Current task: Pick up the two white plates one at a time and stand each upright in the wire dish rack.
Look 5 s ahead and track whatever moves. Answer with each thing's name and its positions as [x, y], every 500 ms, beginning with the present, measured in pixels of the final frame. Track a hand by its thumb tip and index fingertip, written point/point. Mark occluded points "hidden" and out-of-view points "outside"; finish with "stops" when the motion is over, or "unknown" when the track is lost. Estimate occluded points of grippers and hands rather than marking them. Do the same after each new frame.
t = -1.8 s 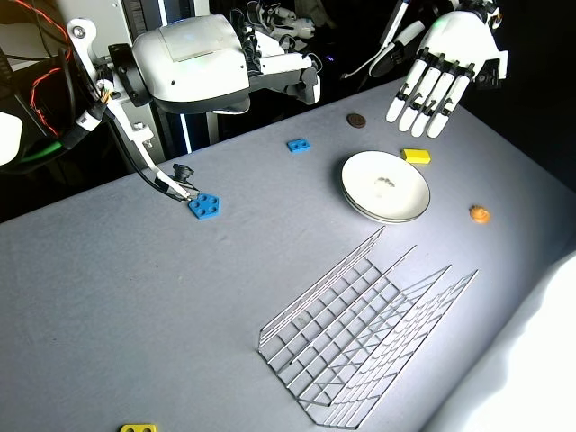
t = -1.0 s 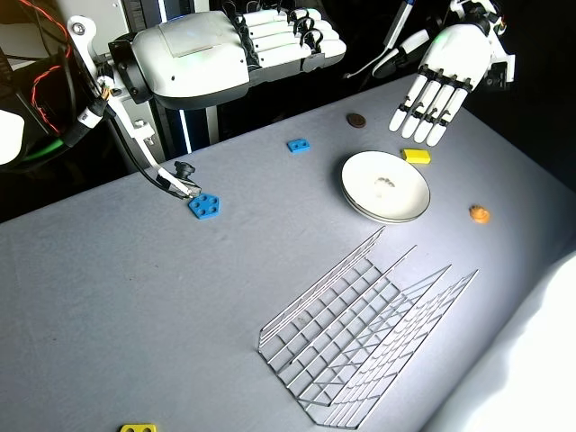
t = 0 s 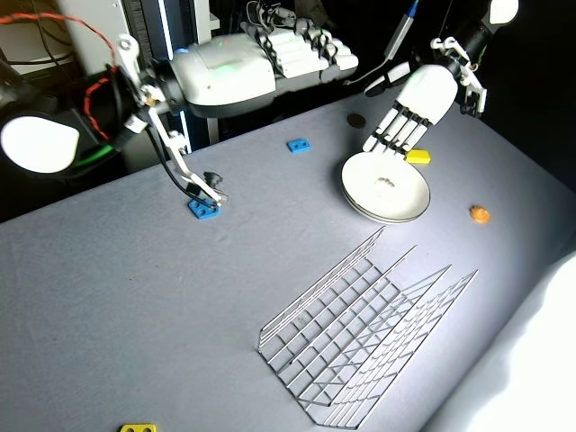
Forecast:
white plate: [386, 185] [386, 185] [386, 185] [384, 185] [380, 187] [374, 189] stops
left robot hand: [275, 81]/[334, 41] [291, 105]/[353, 76] [302, 124]/[363, 102] [306, 132]/[364, 110] [304, 150]/[369, 117] [300, 179]/[375, 127] [311, 201]/[389, 143] [321, 208]/[398, 156] [324, 208]/[400, 165] [328, 209]/[403, 174] [332, 208]/[400, 180]
right robot hand: [366, 94]/[365, 149] [374, 106]/[377, 162] [377, 114]/[383, 170] [375, 117]/[382, 172] [367, 118]/[370, 174] [354, 119]/[354, 178] [348, 122]/[348, 180] [348, 124]/[350, 180] [348, 124]/[352, 179] stops

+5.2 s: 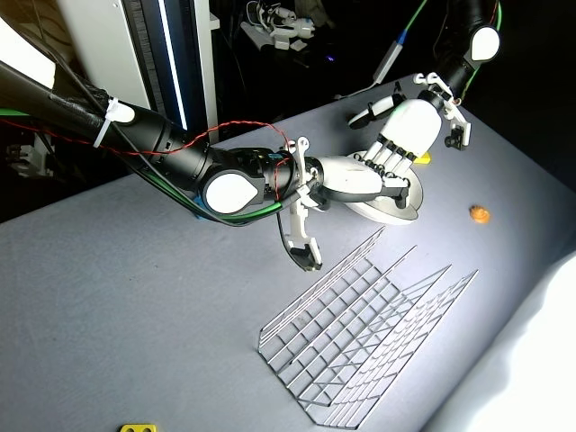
white plate: [373, 190] [373, 188] [371, 189] [369, 185] [367, 175] [372, 162] [374, 156] [381, 165] [394, 183] [406, 221] [407, 250]
left robot hand: [333, 207]/[398, 182] [346, 205]/[377, 183] [345, 203]/[372, 180] [345, 195]/[373, 173] [351, 175]/[377, 159] [360, 159]/[384, 146] [364, 146]/[389, 139] [371, 151]/[398, 146] [384, 164]/[414, 162] [398, 194]/[427, 199] [401, 218]/[428, 231]
right robot hand: [350, 124]/[356, 178] [351, 125]/[359, 177] [358, 120]/[381, 170] [379, 95]/[405, 155] [390, 82]/[420, 141] [399, 77]/[430, 138] [409, 73]/[436, 138] [410, 74]/[443, 143] [395, 78]/[426, 140] [382, 91]/[412, 146] [377, 105]/[406, 157]

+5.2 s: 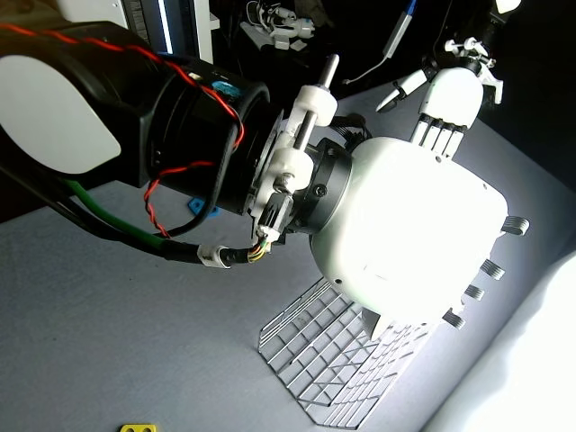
white plate: [405, 258] [397, 293] [390, 310] [382, 320] [373, 324] [375, 332] [373, 337] stops
left robot hand: [400, 225]/[425, 241] [397, 258]/[417, 279] [394, 270]/[412, 293] [390, 278]/[405, 303] [383, 283]/[396, 308] [384, 291]/[399, 316] [384, 295]/[397, 321] [395, 284]/[427, 324] [406, 273]/[458, 327] [399, 246]/[461, 287] [379, 210]/[446, 219]
right robot hand: [377, 110]/[404, 163] [374, 118]/[400, 177] [376, 124]/[404, 183] [377, 127]/[405, 185] [376, 126]/[401, 185] [379, 127]/[406, 185] [386, 128]/[417, 186] [386, 130]/[416, 188] [385, 132]/[416, 189] stops

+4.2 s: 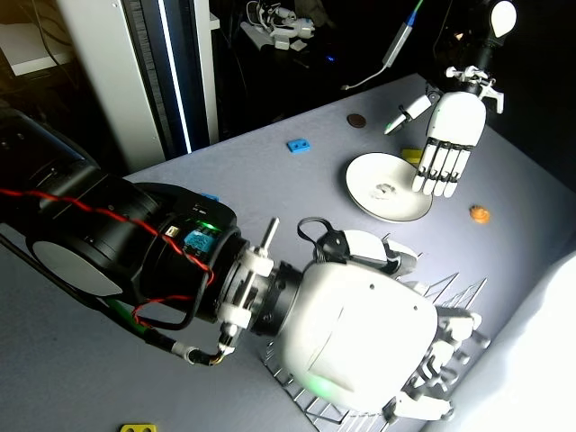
white plate: [389, 187] [393, 187] [398, 187] stops
left robot hand: [410, 268]/[470, 328] [391, 232]/[455, 259] [371, 196]/[440, 191] [356, 168]/[428, 139] [359, 174]/[427, 151] [362, 180]/[425, 163] [363, 182]/[425, 168] [364, 182]/[425, 167] [370, 184]/[404, 179] [375, 182]/[397, 177] [374, 182]/[396, 178]

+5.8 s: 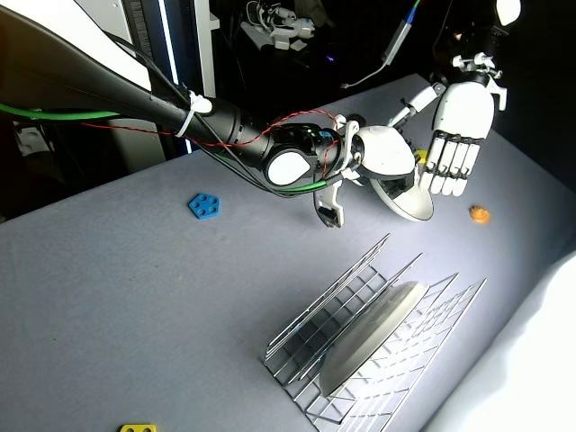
white plate: [400, 186] [385, 188] [369, 189] [362, 189] [360, 184] [372, 175] [388, 171] [407, 178] [410, 195] [402, 202] [397, 211]
left robot hand: [373, 183]/[395, 178] [360, 185]/[382, 178] [351, 183]/[373, 178] [349, 178]/[372, 175] [351, 171]/[374, 170] [364, 159]/[388, 162] [382, 152]/[406, 156] [400, 156]/[426, 162] [403, 170]/[431, 180] [396, 176]/[423, 188] [392, 183]/[418, 198]
right robot hand: [386, 128]/[423, 188] [389, 126]/[424, 187] [389, 124]/[424, 186] [395, 127]/[432, 189] [400, 127]/[436, 191] [402, 126]/[437, 192] [403, 126]/[438, 192] [403, 125]/[438, 191] [401, 120]/[433, 186] [393, 111]/[423, 177] [384, 105]/[409, 170]

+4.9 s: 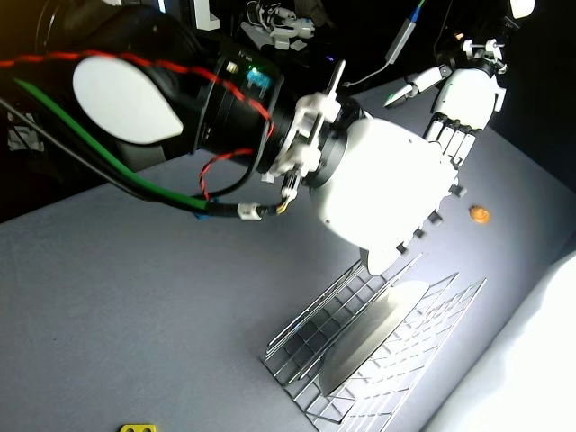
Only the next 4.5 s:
white plate: [373, 338] [373, 338] [373, 338] [373, 338] [379, 342] [387, 348] [390, 352] [397, 360] stops
white plate: [396, 206] [400, 223] [392, 243] [382, 258] [375, 271] [368, 281] [368, 289] [375, 296] [378, 300] [378, 301]
wire dish rack: [369, 340] [369, 340] [369, 340] [369, 340] [369, 340] [370, 342] [374, 345] [382, 350] stops
left robot hand: [392, 180]/[418, 193] [394, 190]/[418, 210] [390, 206]/[411, 229] [385, 222]/[403, 245] [380, 237]/[396, 259] [375, 247]/[390, 269] [378, 250]/[396, 275] [395, 238]/[428, 277] [404, 228]/[449, 279] [414, 216]/[464, 271]
right robot hand: [385, 105]/[411, 169] [382, 105]/[405, 171] [379, 109]/[405, 175] [379, 110]/[404, 175] [380, 111]/[407, 175] [379, 110]/[405, 175] [378, 111]/[403, 175] [376, 110]/[402, 175] [375, 110]/[400, 175] [372, 108]/[395, 174]

